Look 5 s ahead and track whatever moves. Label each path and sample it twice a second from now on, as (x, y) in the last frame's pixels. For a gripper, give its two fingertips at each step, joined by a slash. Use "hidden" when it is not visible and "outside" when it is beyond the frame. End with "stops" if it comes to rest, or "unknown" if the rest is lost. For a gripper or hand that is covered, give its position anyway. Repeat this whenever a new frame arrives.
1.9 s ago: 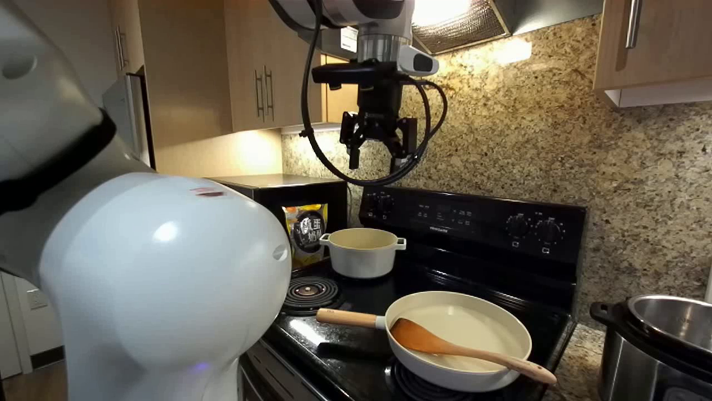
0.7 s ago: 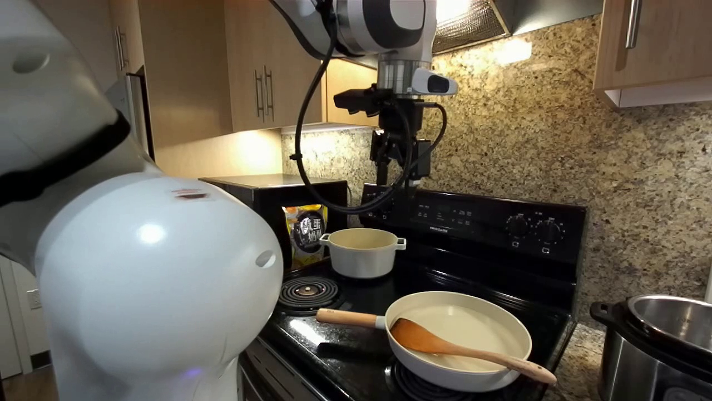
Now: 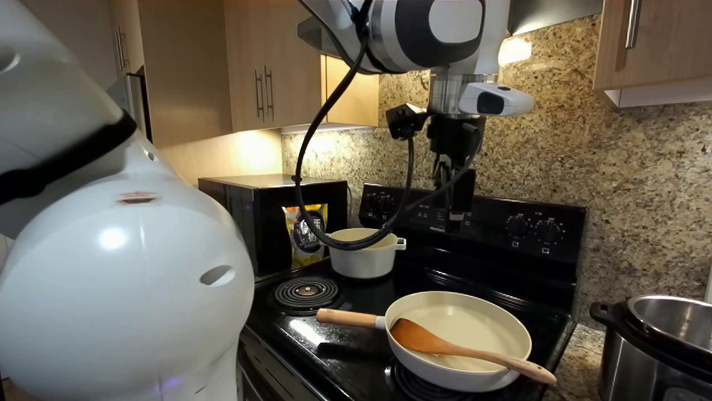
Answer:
gripper: (452, 232)/(441, 209) (453, 232)/(443, 208) (458, 245)/(458, 220) (488, 286)/(501, 256) (479, 326)/(496, 296) (484, 327)/(502, 298) (509, 371)/(530, 337) (523, 386)/(541, 351) (528, 387)/(542, 353) outside/(537, 368) outside/(541, 368)

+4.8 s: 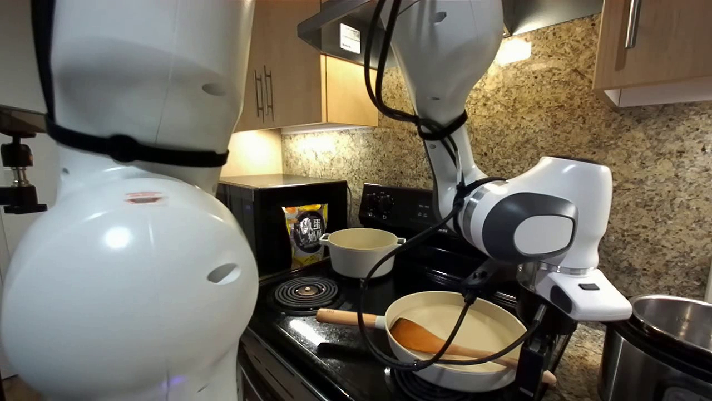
wooden spatula: (467, 351) (467, 351) (467, 352) (471, 354) (490, 352) (521, 341) (557, 328) (548, 316) (512, 313) (483, 316) (498, 330)
gripper: outside/(539, 368) (530, 400)/(540, 369) (533, 389)/(536, 374) (541, 385)/(543, 374) (564, 372)/(564, 361) (602, 354)/(601, 343) (634, 326)/(636, 316) (612, 305)/(615, 296) (562, 297)/(566, 289) (537, 310)/(540, 303) (552, 332)/(555, 325)

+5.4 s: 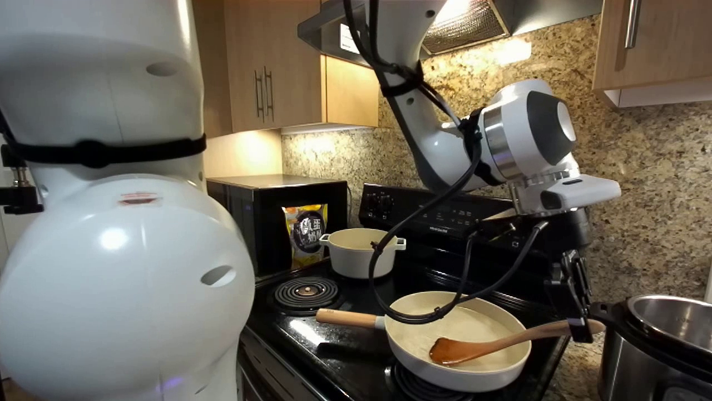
wooden spatula: (511, 341) (536, 328) (519, 312) (496, 307) (475, 314) (473, 322) (497, 321) (505, 315) (491, 315) (470, 319) (479, 325)
gripper: (586, 341)/(589, 333) (614, 322)/(617, 314) (589, 292)/(592, 286) (545, 282)/(546, 276) (531, 300)/(533, 294) (531, 321)/(535, 316) (563, 319)/(567, 313) (569, 305)/(573, 299) (561, 301)/(564, 295) (531, 309)/(533, 303) (538, 322)/(541, 316)

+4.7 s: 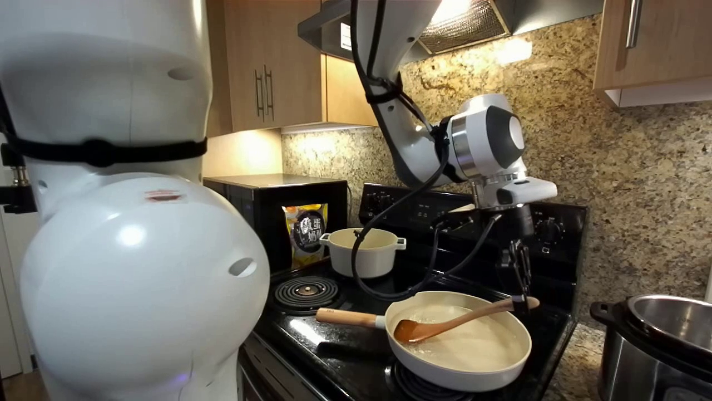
wooden spatula: (463, 320) (487, 327) (518, 314) (502, 301) (493, 297) (496, 308) (499, 319) (509, 321) (514, 314) (515, 308) (520, 303)
gripper: (524, 314)/(527, 309) (554, 323)/(557, 317) (585, 304)/(589, 298) (563, 274)/(566, 269) (548, 277)/(550, 272) (547, 293)/(548, 288) (559, 310)/(561, 305) (581, 305)/(583, 299) (580, 292)/(582, 286) (576, 282)/(577, 277) (587, 272)/(587, 267)

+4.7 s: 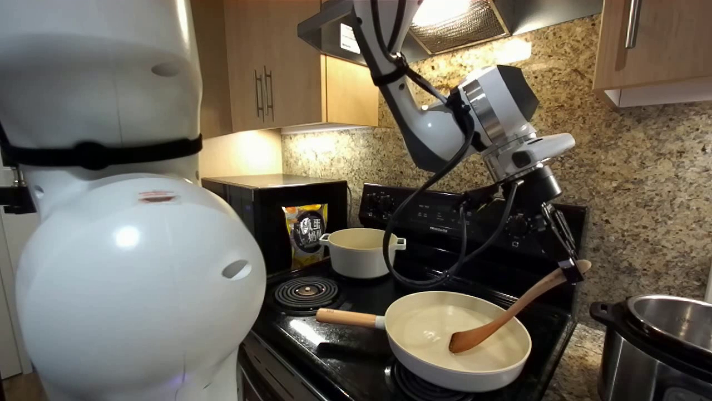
wooden spatula: (516, 307) (521, 301) (508, 301) (493, 301) (479, 300) (471, 293) (464, 285) (462, 280) (472, 294) (506, 323) (530, 332)
gripper: (579, 281)/(580, 275) (586, 271)/(586, 266) (549, 278)/(547, 273) (545, 281)/(544, 276) (545, 286)/(544, 281) (534, 285)/(535, 280) (519, 281)/(523, 276) (516, 280)/(519, 275) (525, 292)/(529, 287) (568, 332)/(573, 327) (633, 337)/(639, 332)

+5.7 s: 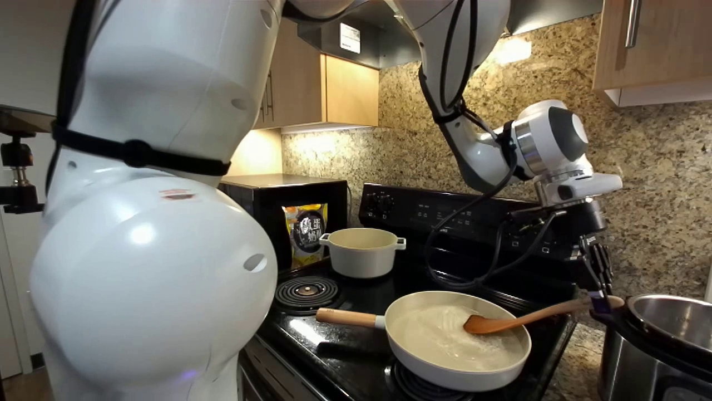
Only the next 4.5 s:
wooden spatula: (538, 315) (522, 315) (501, 324) (516, 344) (529, 341) (514, 321) (489, 318) (483, 329) (510, 348) (530, 345)
gripper: (607, 313)/(611, 309) (591, 315)/(595, 311) (571, 332)/(574, 327) (588, 362)/(592, 356) (613, 358)/(619, 352) (579, 327)/(585, 322) (546, 322)/(552, 318) (544, 343)/(550, 339) (581, 374)/(590, 370) (610, 371)/(619, 366)

